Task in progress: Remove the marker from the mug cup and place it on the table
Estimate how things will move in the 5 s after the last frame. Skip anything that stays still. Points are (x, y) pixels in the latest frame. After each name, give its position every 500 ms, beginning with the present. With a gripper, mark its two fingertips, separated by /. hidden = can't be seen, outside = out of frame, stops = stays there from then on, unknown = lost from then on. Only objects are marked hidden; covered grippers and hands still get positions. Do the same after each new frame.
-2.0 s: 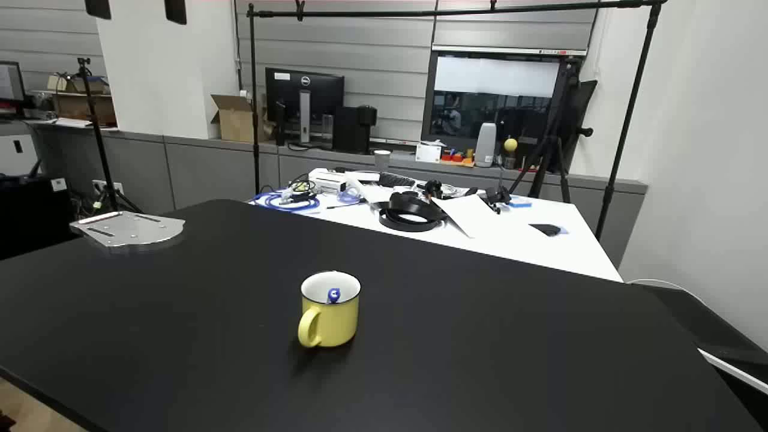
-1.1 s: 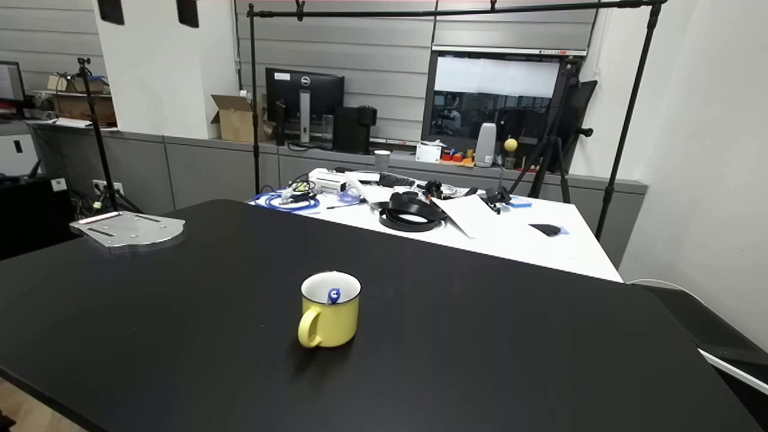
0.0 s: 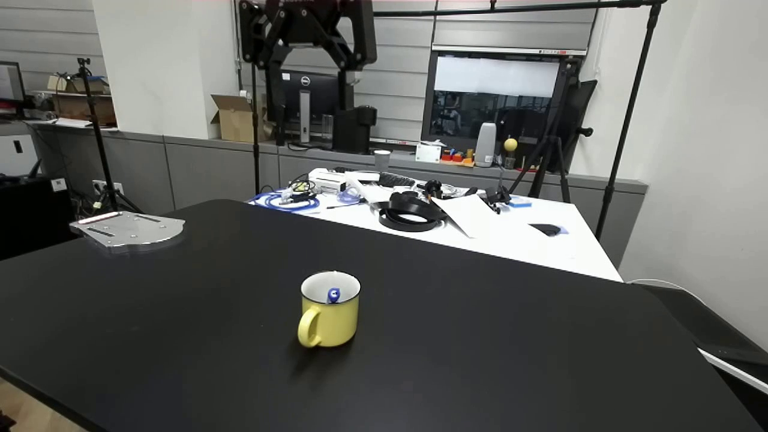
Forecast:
gripper: (345, 107)/(282, 104) (372, 128)/(314, 123) (395, 215)/(344, 202) (373, 248)/(327, 232) (344, 275)/(300, 255) (341, 294)/(296, 272) (340, 302)/(305, 282) (335, 303)/(323, 295) (342, 289)/(341, 289) (355, 259)/(343, 255) (363, 277)/(327, 262)

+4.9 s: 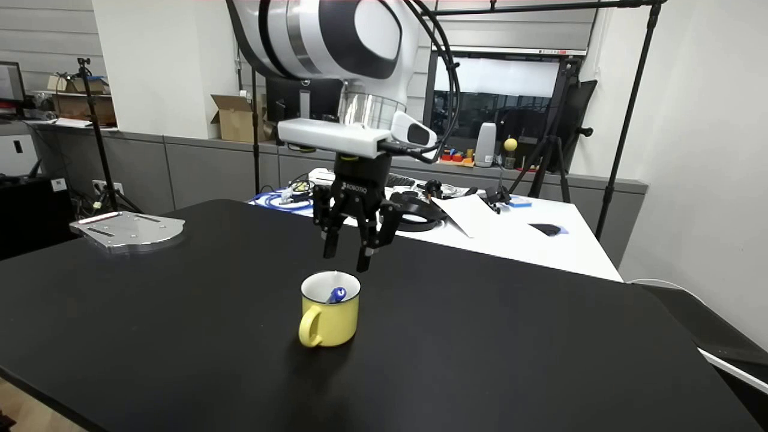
gripper: (361, 269)/(331, 258) (364, 289)/(316, 270) (342, 304)/(317, 292) (334, 302)/(323, 297) (332, 280)/(332, 279) (344, 261)/(323, 256) (365, 279)/(317, 264) (367, 293)/(314, 276) (361, 303)/(326, 291) (352, 303)/(341, 299) (355, 293)/(354, 292)

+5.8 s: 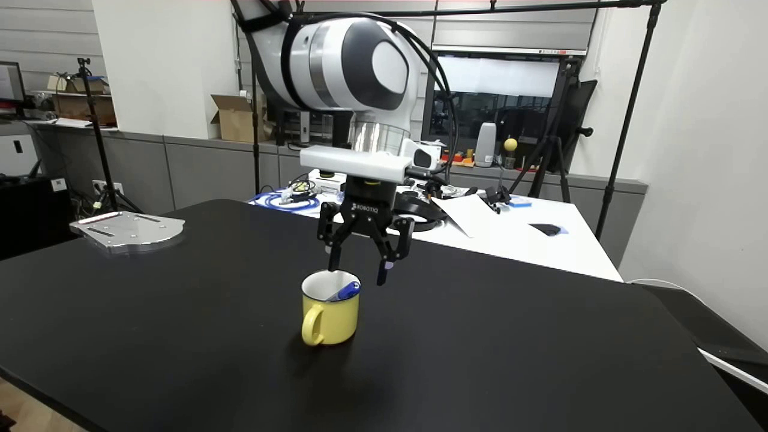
blue-capped marker: (331, 302) (332, 303) (332, 304) (333, 305) (338, 308) (342, 310) (342, 310) (342, 310) (342, 310) (341, 308) (335, 283)
gripper: (379, 284)/(336, 272) (377, 286)/(338, 275) (361, 289)/(346, 285) (344, 287)/(344, 287) (334, 292)/(318, 288) (357, 281)/(310, 270) (366, 279)/(313, 266) (349, 294)/(300, 279) (339, 304)/(303, 291) (327, 304)/(316, 300) (328, 283)/(317, 280)

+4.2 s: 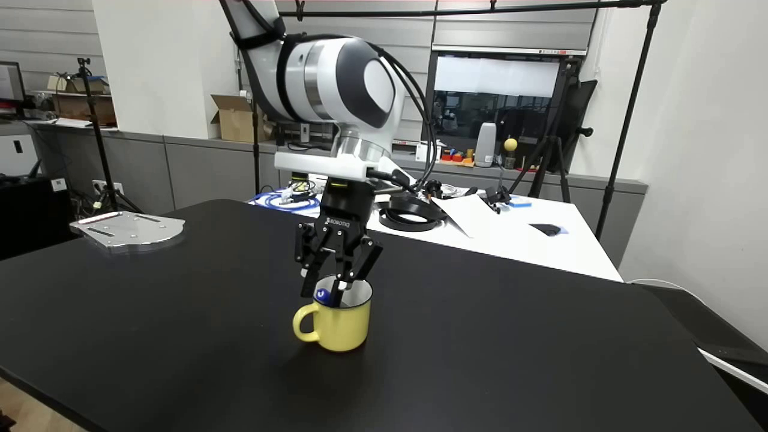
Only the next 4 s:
blue-capped marker: (342, 310) (341, 307) (330, 264) (312, 219) (318, 226) (313, 244) (315, 262) (309, 276) (303, 287)
yellow mug: (340, 313) (340, 313) (349, 302) stops
gripper: (333, 307)/(307, 297) (328, 302)/(317, 298) (321, 260)/(309, 258) (299, 208)/(287, 208) (314, 226)/(302, 226) (312, 250)/(300, 248) (311, 268)/(300, 266) (303, 288)/(292, 285) (288, 297)/(262, 290)

